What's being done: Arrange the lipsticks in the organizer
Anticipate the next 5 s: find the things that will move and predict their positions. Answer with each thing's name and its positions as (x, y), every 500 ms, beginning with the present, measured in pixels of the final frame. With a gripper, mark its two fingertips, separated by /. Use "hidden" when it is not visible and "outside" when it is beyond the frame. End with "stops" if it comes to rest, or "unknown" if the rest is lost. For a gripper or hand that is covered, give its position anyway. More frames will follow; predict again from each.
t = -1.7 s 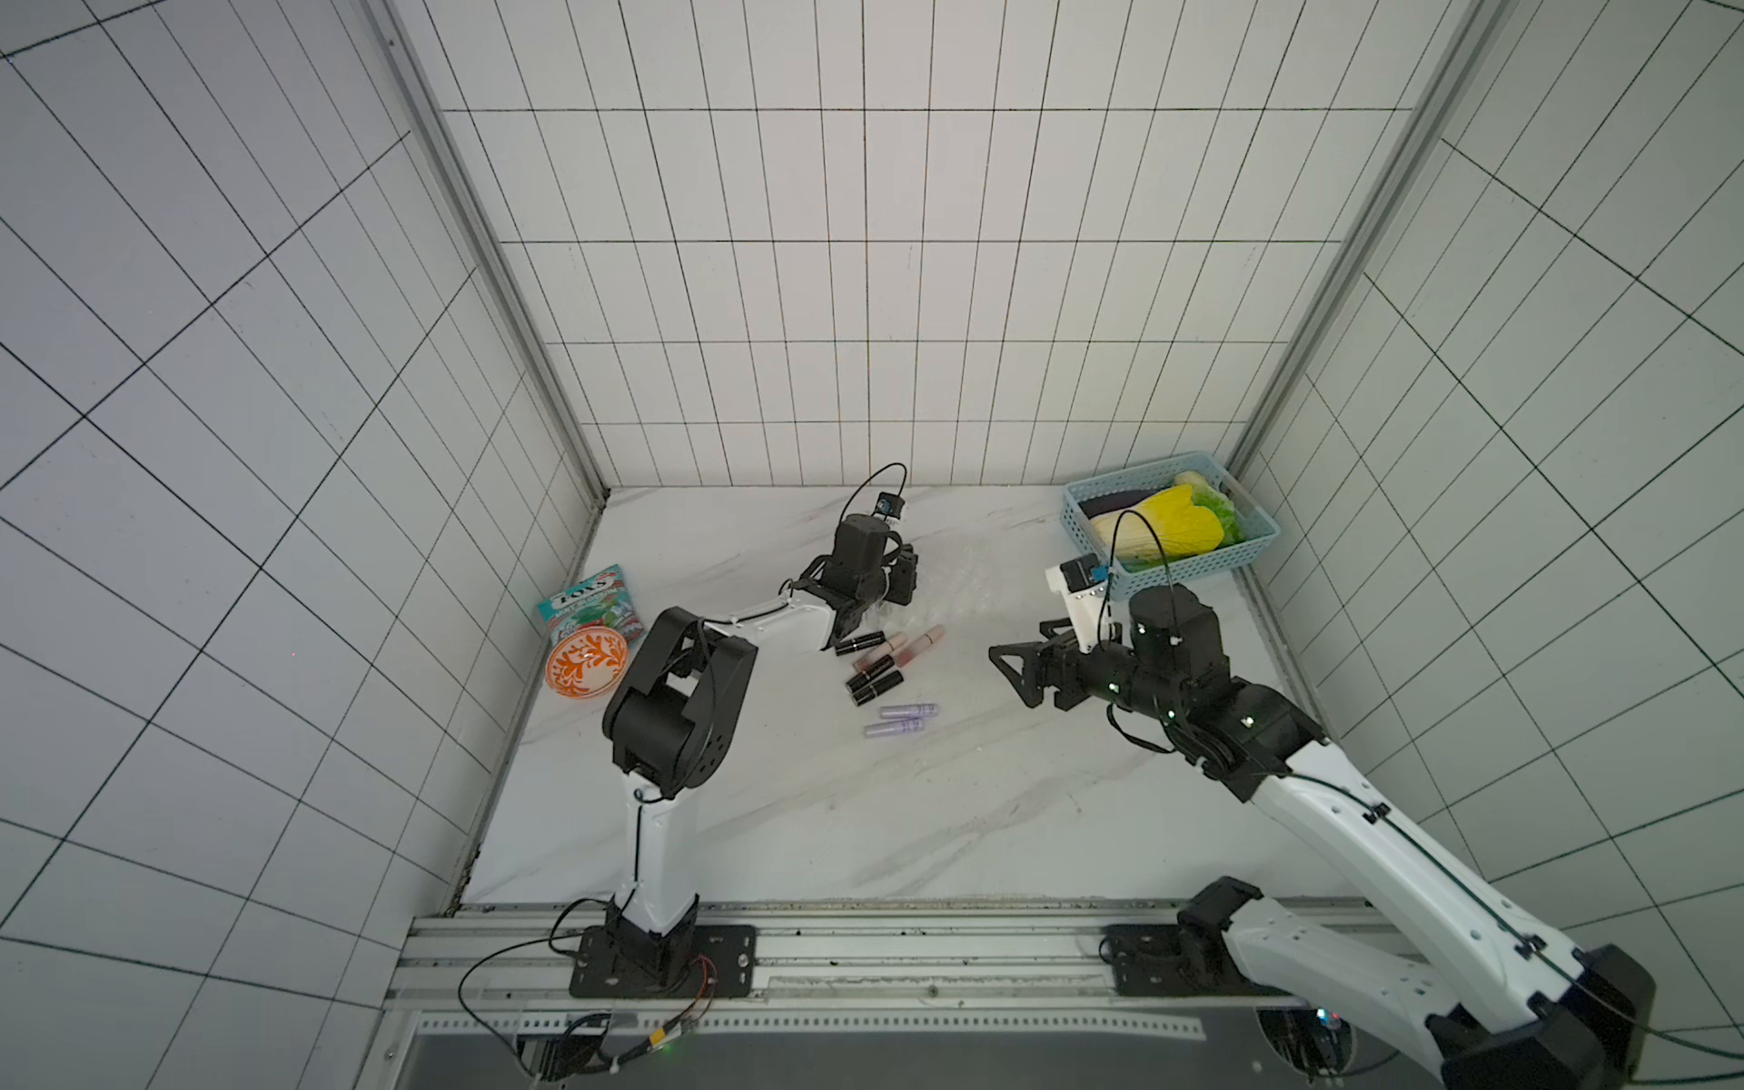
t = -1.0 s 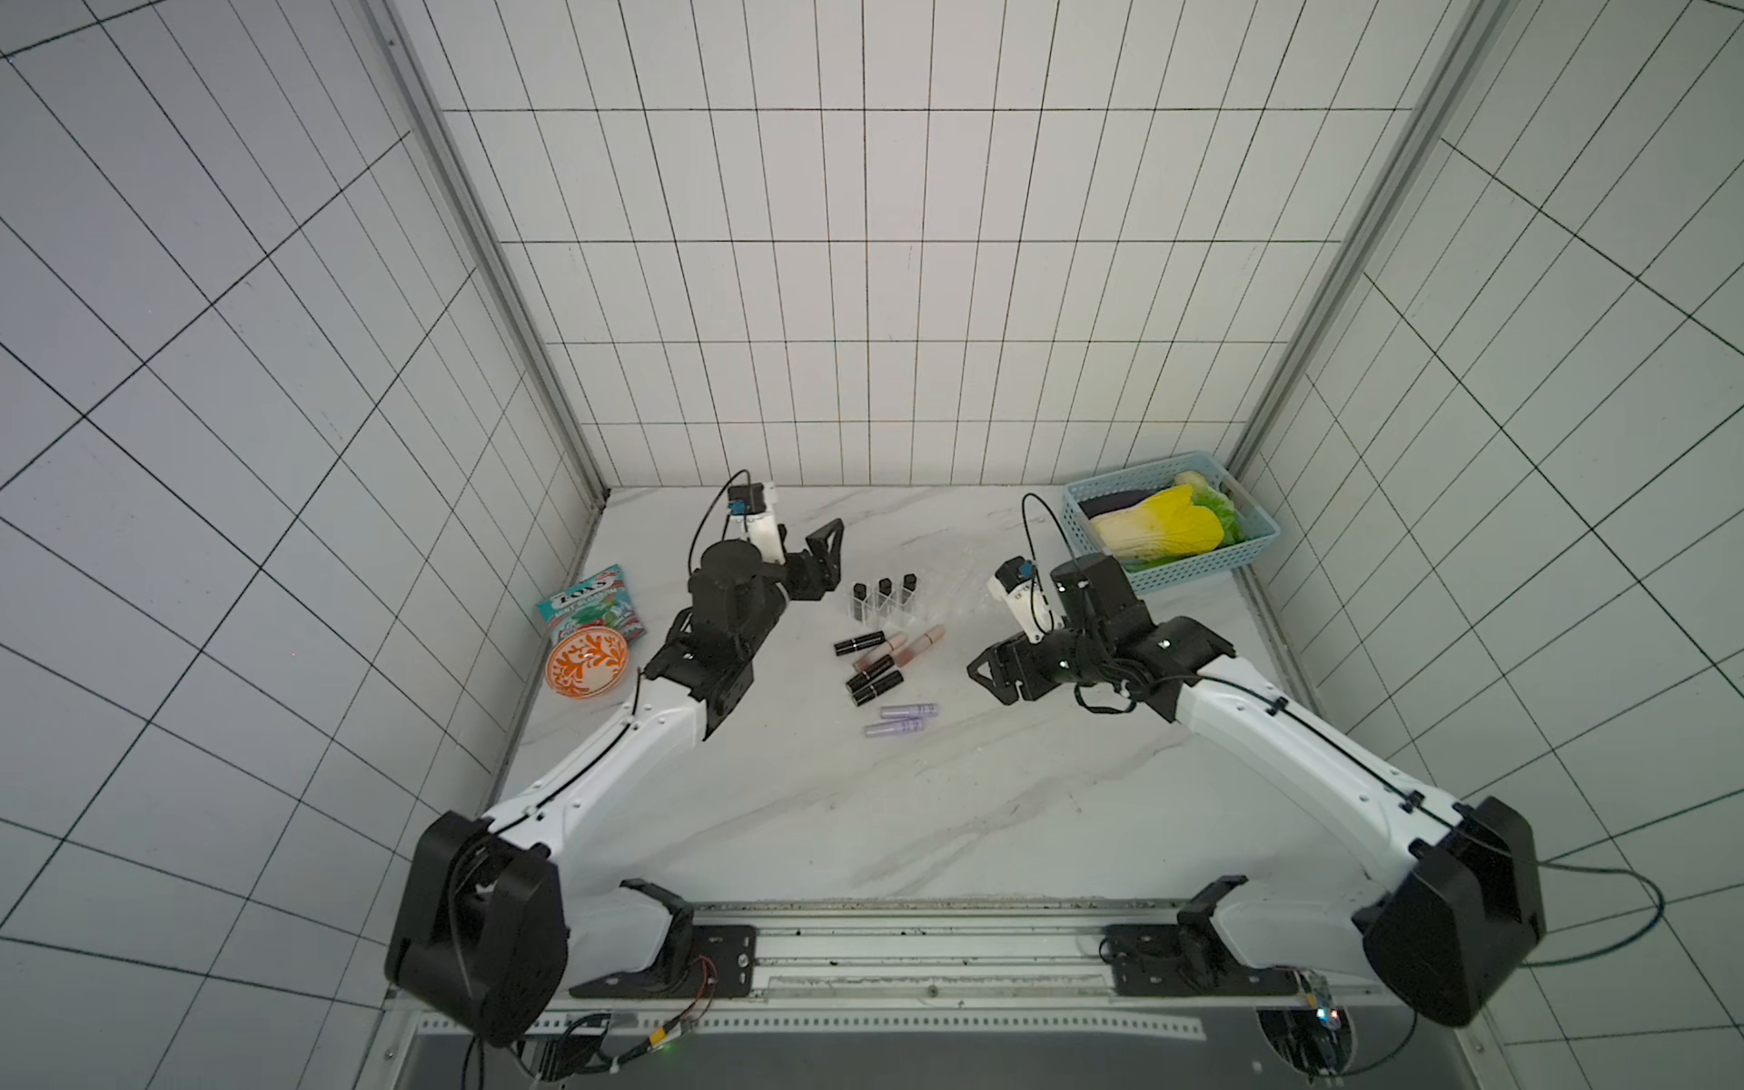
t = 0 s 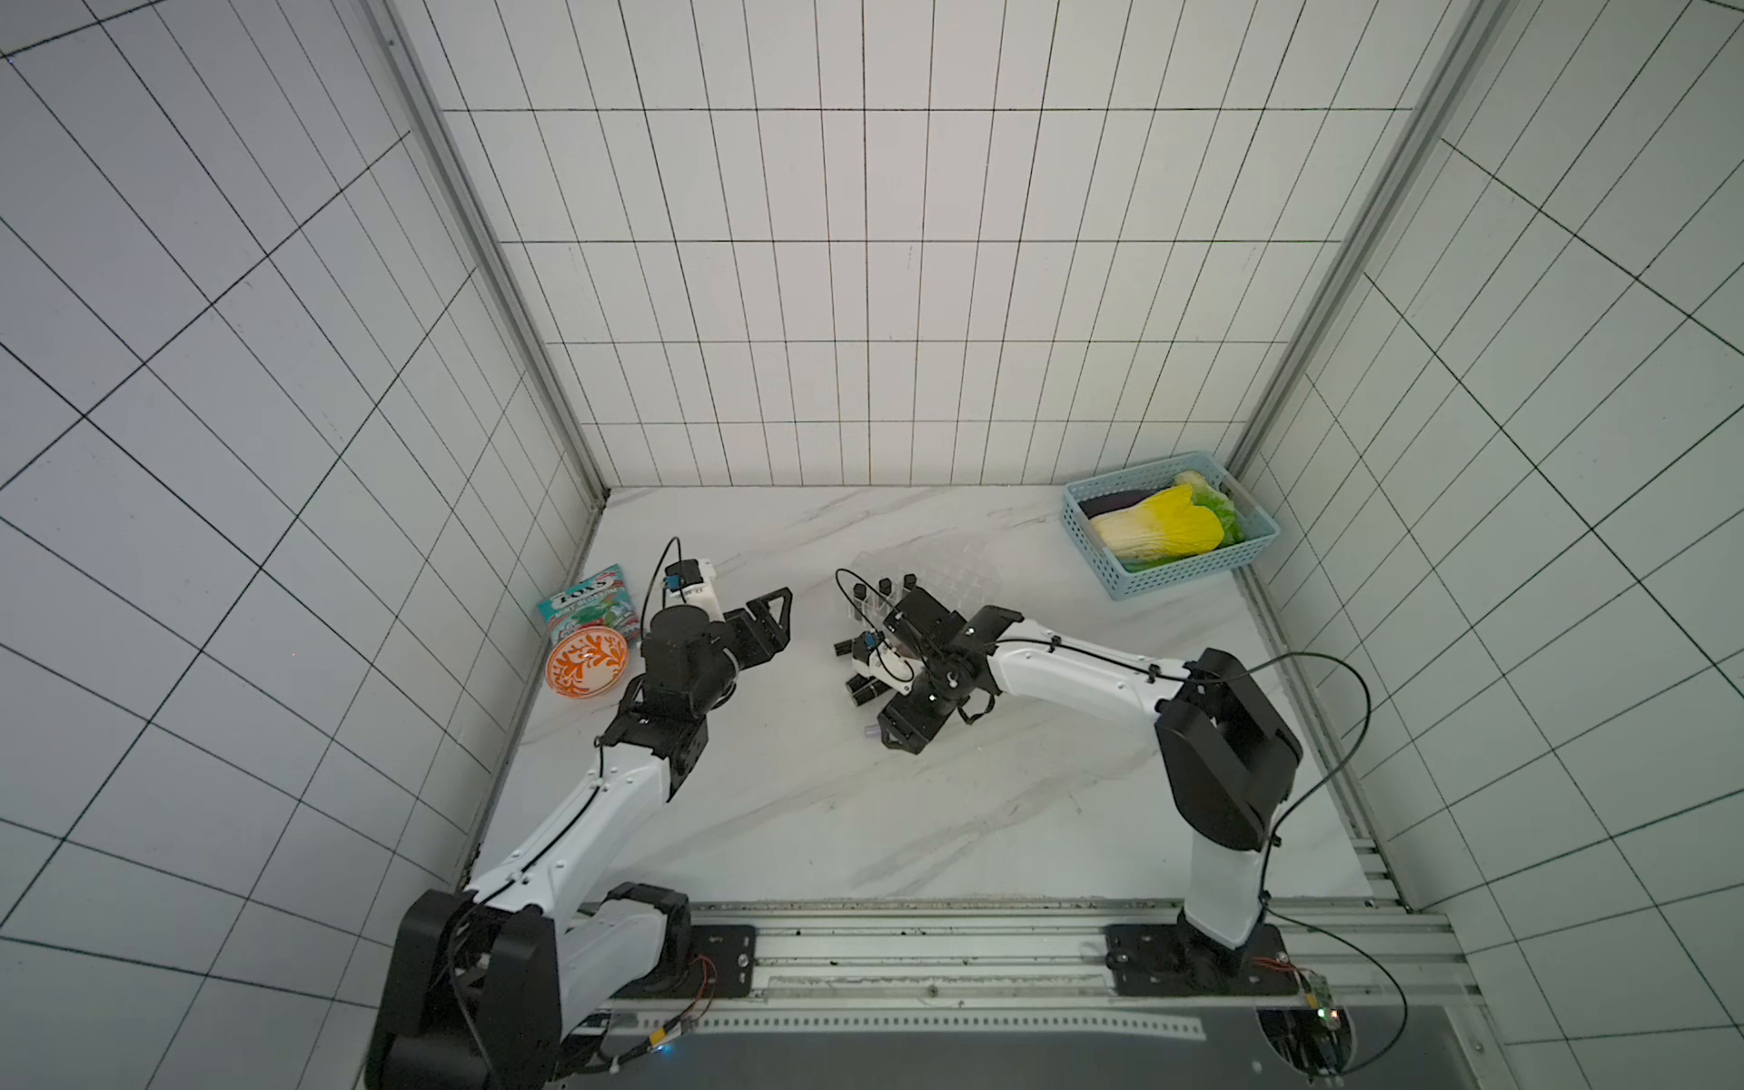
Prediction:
lilac lipstick tube: (894, 728) hidden hidden (910, 638) (926, 647) (934, 651) (927, 622) (918, 592) hidden hidden hidden
robot's left gripper: (745, 612)/(785, 596) (748, 612)/(787, 597) (747, 608)/(787, 593) (811, 571)/(839, 582) (921, 625)/(931, 645) (930, 630)/(932, 634) (926, 585)/(932, 588) (920, 554)/(927, 556) (928, 551)/(934, 554) (932, 551)/(938, 554) (899, 560)/(937, 573)
robot's right gripper: (886, 744)/(911, 713) (888, 752)/(909, 723) (892, 743)/(900, 732) (918, 667)/(927, 658) (934, 666)/(941, 657) (931, 671)/(939, 661) (980, 655)/(1034, 620) (1006, 645)/(1065, 620) (1006, 649)/(1064, 624) (1004, 655)/(1059, 629) (993, 667)/(1043, 644)

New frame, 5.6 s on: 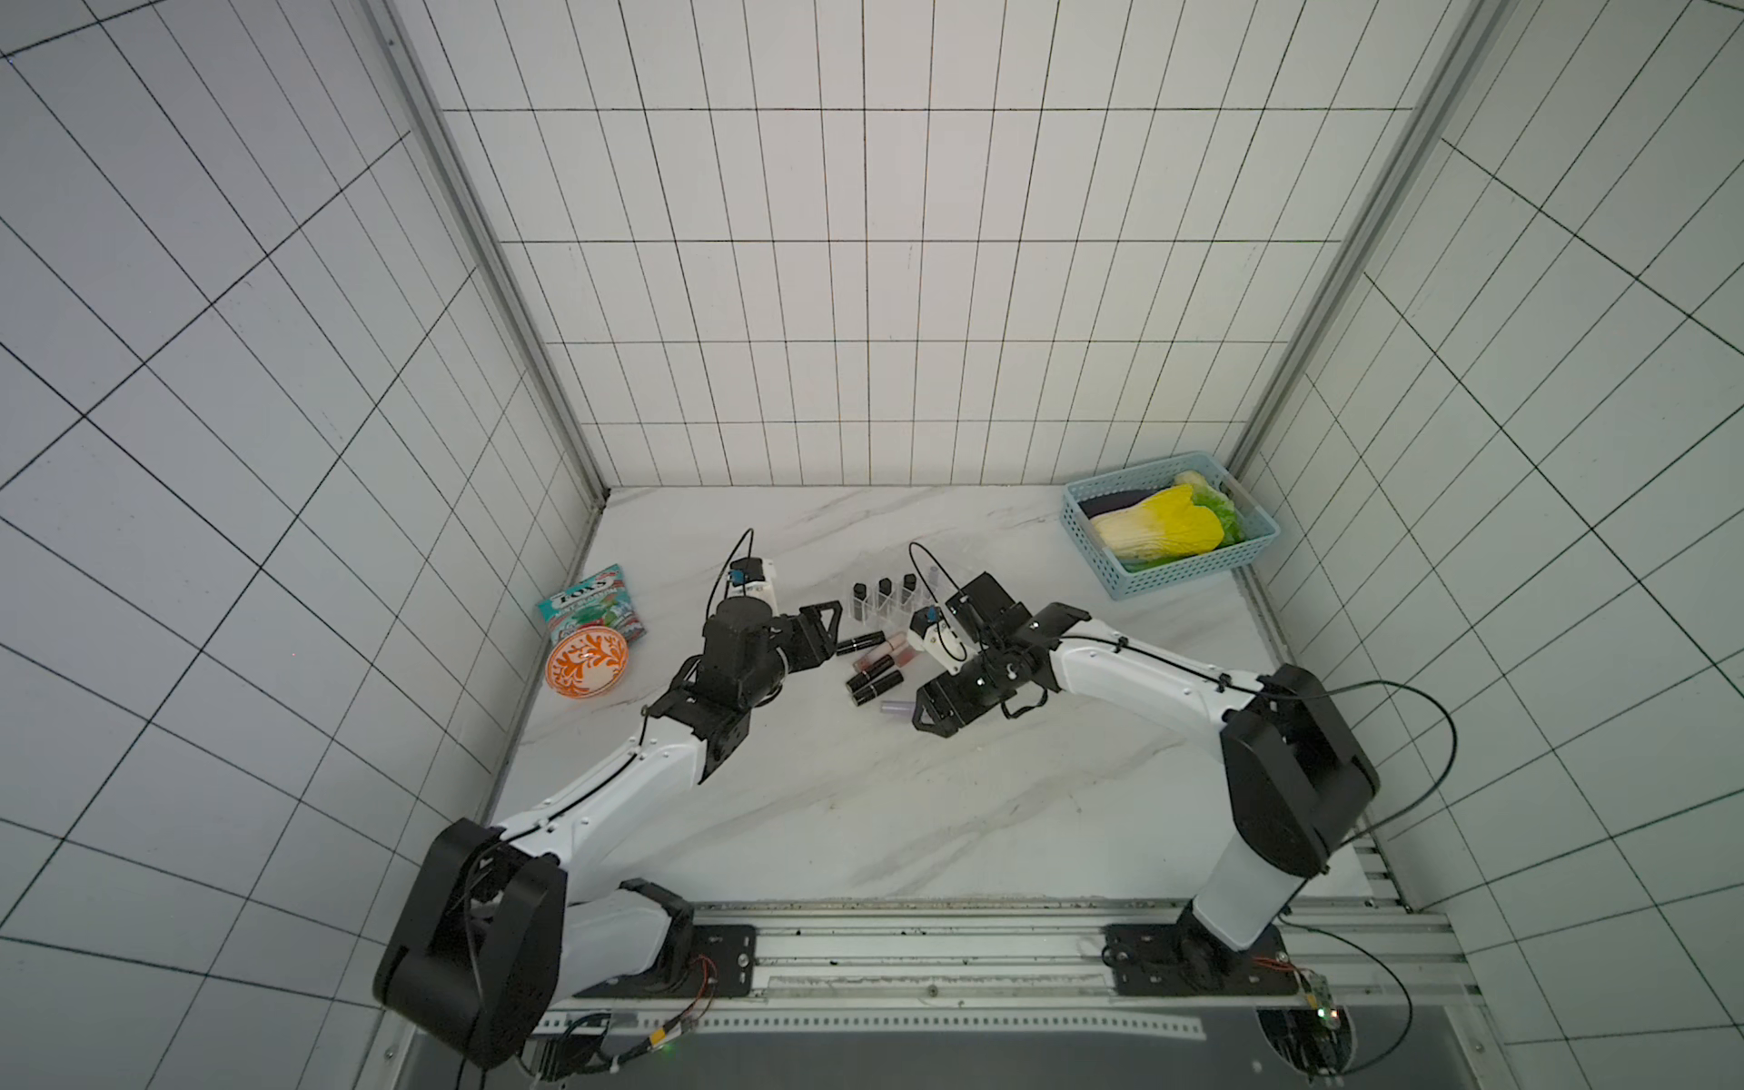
lilac lipstick tube: (907, 708) (907, 708) (910, 707) (924, 690) (946, 637) (946, 646) (950, 631) (958, 583) (954, 580) hidden hidden
robot's left gripper: (800, 620)/(836, 609) (789, 611)/(822, 599) (790, 610)/(822, 599) (809, 605)/(838, 599) (900, 609)/(913, 618) (930, 625)/(940, 634) (944, 611)/(948, 614) (957, 553)/(963, 556) (962, 534)/(969, 537) stops
robot's right gripper: (916, 724)/(951, 701) (905, 726)/(936, 696) (910, 732)/(928, 714) (928, 723)/(936, 715) (956, 665)/(964, 657) (947, 673)/(955, 665) (950, 683)/(995, 642) (1033, 645)/(1101, 617) (1038, 648)/(1106, 622) (1028, 655)/(1093, 626) (1026, 657)/(1090, 627)

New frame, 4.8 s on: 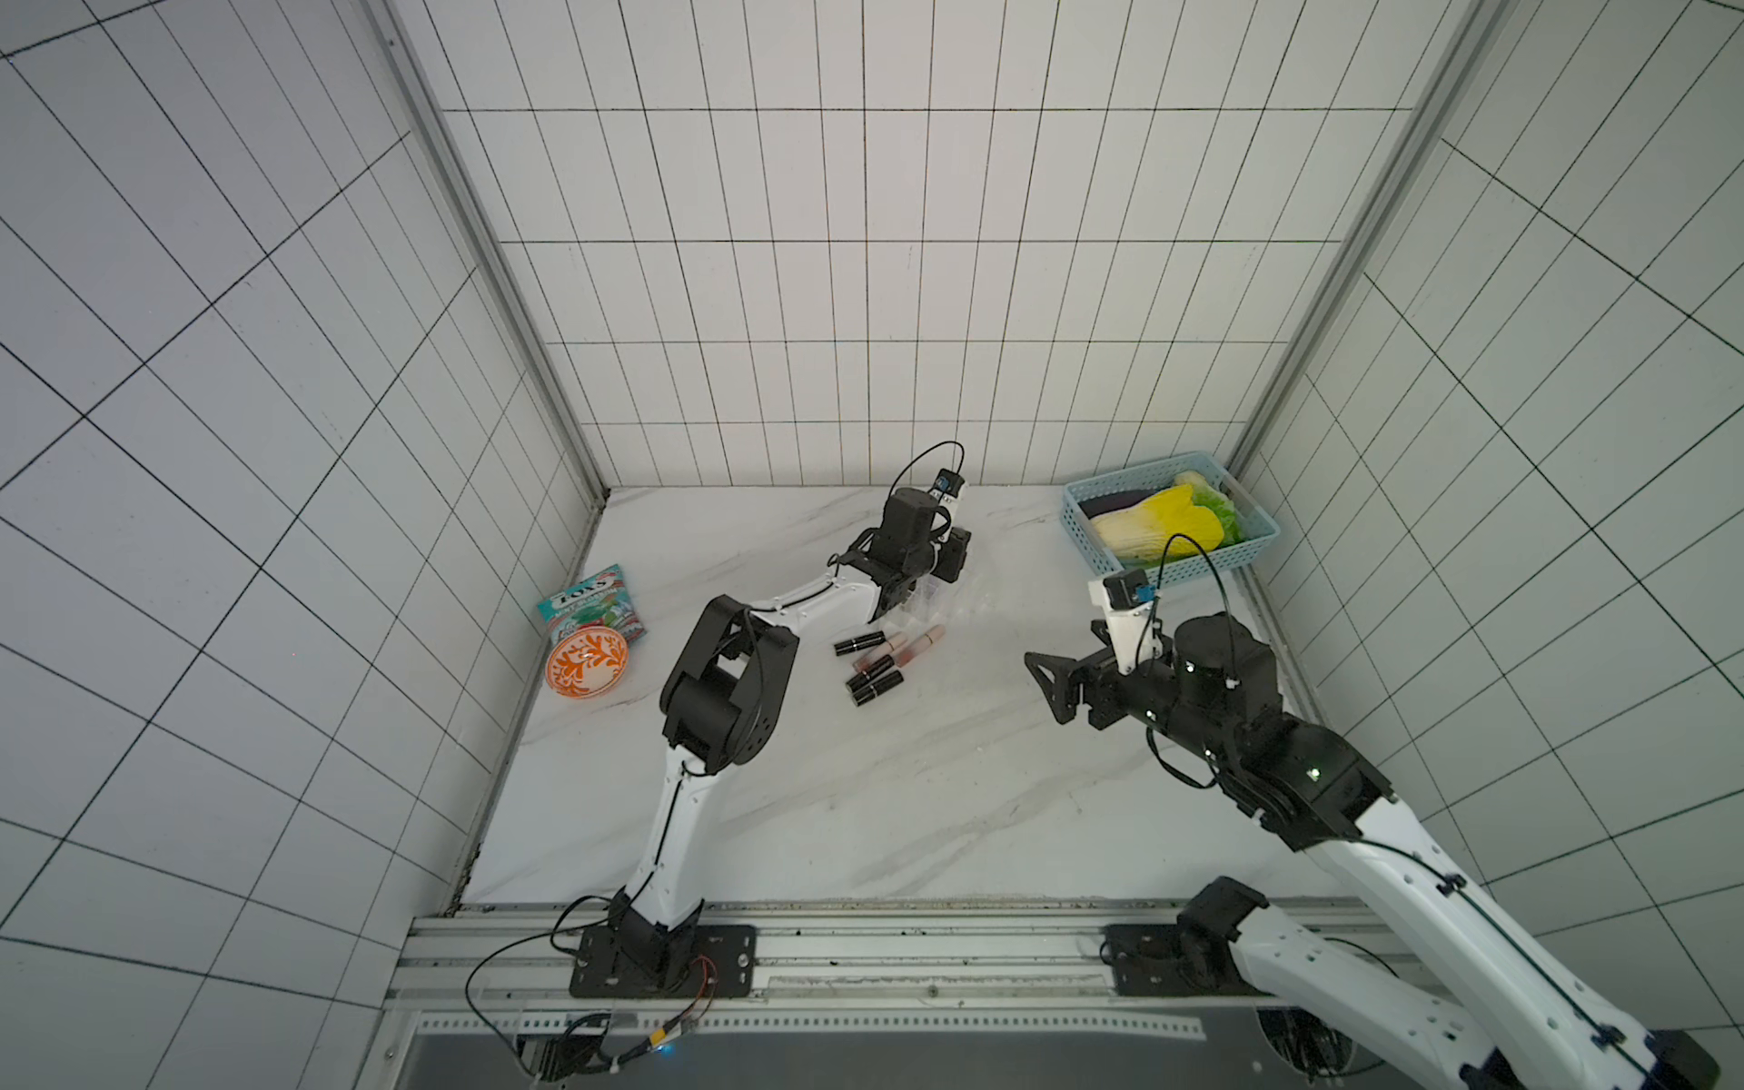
black lipstick: (877, 687) (877, 687) (877, 687) (877, 687) (877, 687) (877, 687) (883, 692) (892, 702) (902, 711) (913, 662) (918, 651)
robot's left gripper: (959, 534)/(967, 537) (960, 535)/(968, 538) (953, 548)/(972, 557) (888, 522)/(933, 533) (698, 615)/(735, 595) (708, 610)/(743, 591) (716, 608)/(750, 591) (717, 608)/(751, 591) (735, 594)/(767, 585) (835, 575)/(853, 586) (913, 623)/(920, 638)
robot's right gripper: (1027, 656)/(1091, 626) (1025, 658)/(1089, 628) (1025, 658)/(1088, 628) (988, 666)/(1042, 639) (907, 692)/(945, 652) (875, 710)/(904, 668) (867, 713)/(892, 673) (876, 721)/(891, 695) (911, 734)/(919, 723) (918, 671)/(926, 661) (912, 677)/(919, 667)

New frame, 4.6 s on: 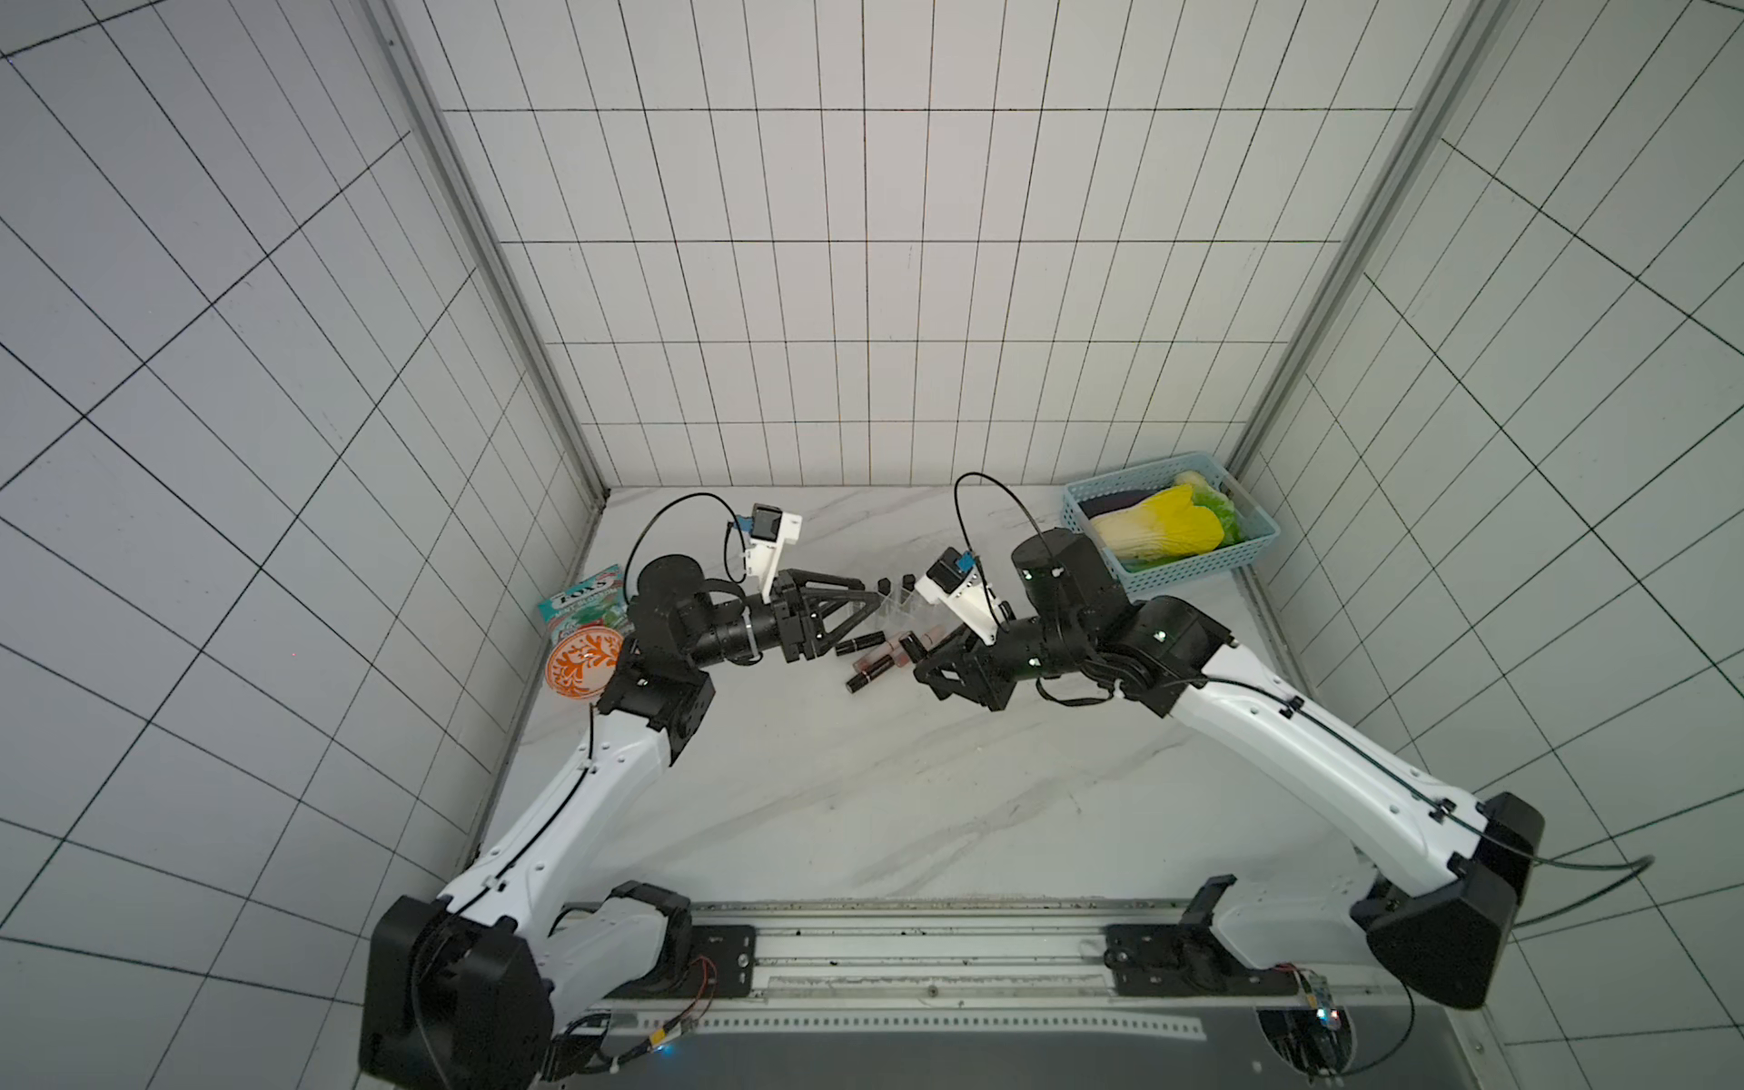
black lipstick: (916, 651) (918, 651) (921, 651) (888, 596) (863, 597) (861, 603) (861, 605) (861, 605) (861, 605) (861, 605) hidden
robot's left gripper: (860, 584)/(874, 599) (918, 630)/(924, 645) (925, 641)/(926, 645) (883, 569)/(890, 572) (866, 550)/(873, 553) (871, 560)/(878, 562) (872, 566)/(879, 568) (856, 565)/(893, 577) (762, 556)/(807, 552) (693, 621)/(729, 600) (696, 622)/(729, 600)
robot's right gripper: (917, 673)/(924, 663) (913, 677)/(920, 667) (916, 678)/(928, 658) (977, 655)/(1033, 613) (984, 662)/(1042, 622) (987, 661)/(1043, 622) (987, 661)/(1041, 623) (982, 664)/(1034, 627) (940, 674)/(983, 639) (881, 676)/(920, 630) (865, 703)/(896, 659)

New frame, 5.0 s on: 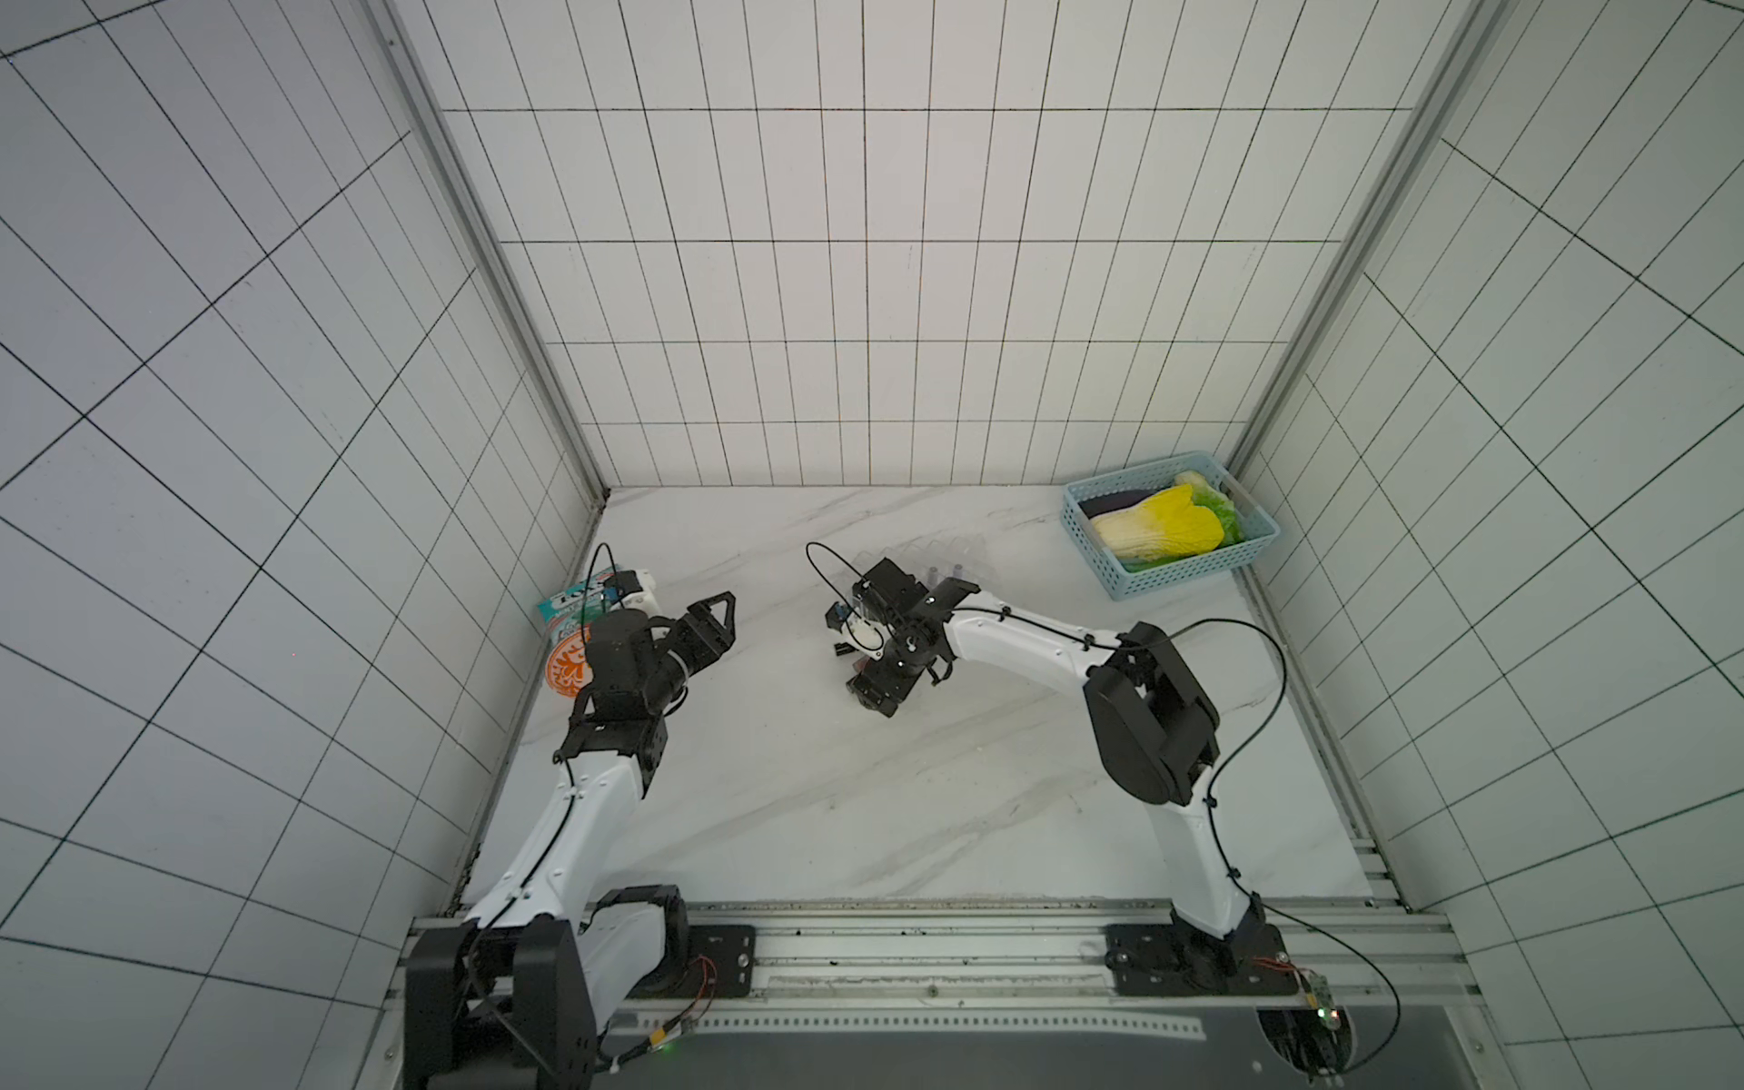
black lipstick: (869, 673) (869, 673) (869, 673) (864, 681) (880, 687) (915, 627) (917, 634) (913, 616) (903, 593) (891, 597) (886, 602)
robot's left gripper: (696, 622)/(729, 600) (697, 620)/(729, 599) (698, 619)/(729, 598) (697, 617)/(729, 597) (723, 609)/(753, 593) (869, 599)/(890, 608) (911, 621)/(920, 628) (905, 606)/(911, 608) (892, 569)/(901, 572) stops
robot's right gripper: (865, 703)/(896, 659) (858, 696)/(887, 653) (853, 703)/(880, 661) (867, 701)/(880, 683) (897, 707)/(904, 698) (926, 657)/(935, 648) (920, 661)/(928, 652) (931, 660)/(976, 620) (981, 634)/(1035, 606) stops

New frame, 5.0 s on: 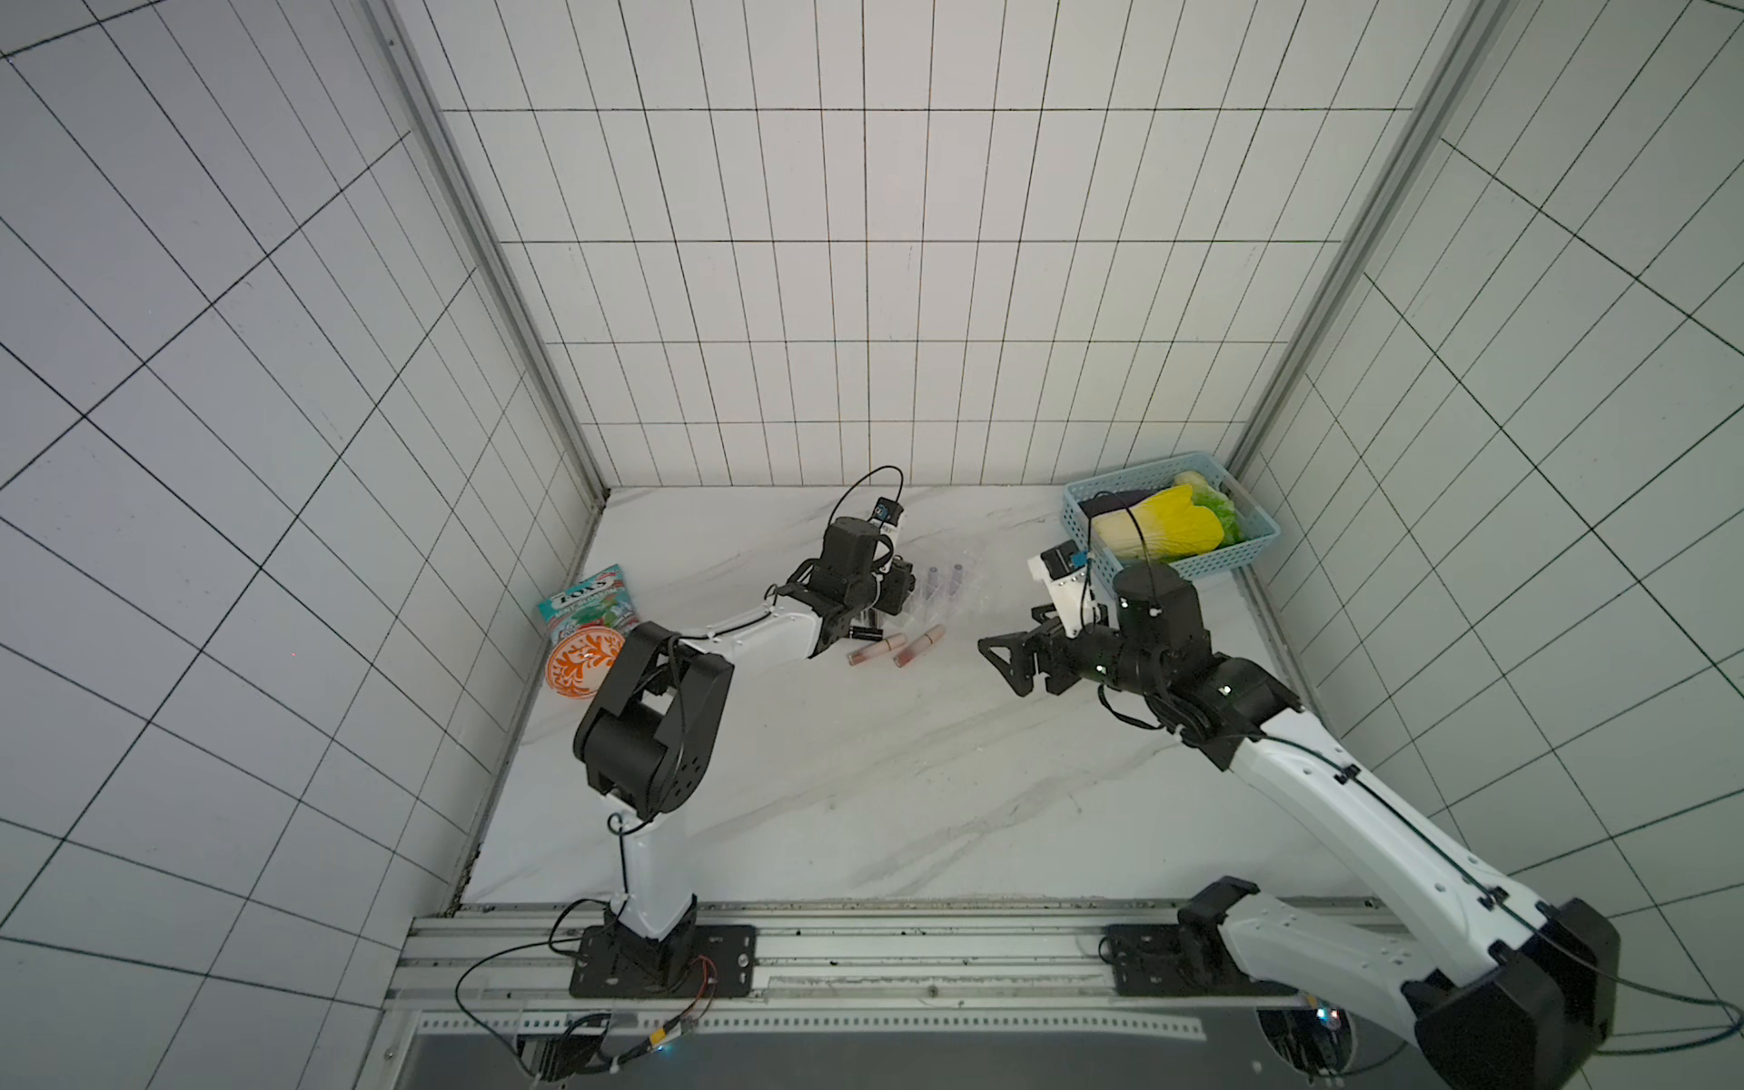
pink lip gloss tube: (875, 649) (875, 649) (875, 649) (875, 649) (875, 649) hidden hidden hidden hidden (893, 681) (907, 697)
pink lip gloss tube: (918, 646) (918, 646) (918, 646) hidden hidden (918, 646) (918, 646) (919, 646) (922, 651) (932, 665) (951, 684)
robot's left gripper: (895, 565)/(908, 570) (871, 563)/(901, 571) (759, 579)/(792, 567) (788, 621)/(819, 611) (801, 639)/(832, 631) (799, 640)/(829, 634) (791, 636)/(821, 629) (792, 633)/(822, 626) (792, 627)/(822, 621) (791, 628)/(821, 622) (773, 606)/(803, 600)
robot's right gripper: (980, 644)/(1032, 614) (965, 651)/(1006, 626) (917, 668)/(952, 638) (878, 656)/(909, 627) (856, 657)/(883, 630) (848, 653)/(872, 627) (846, 652)/(872, 625) (839, 645)/(865, 619) (843, 652)/(862, 632) (846, 644)/(855, 635) (884, 627)/(895, 618)

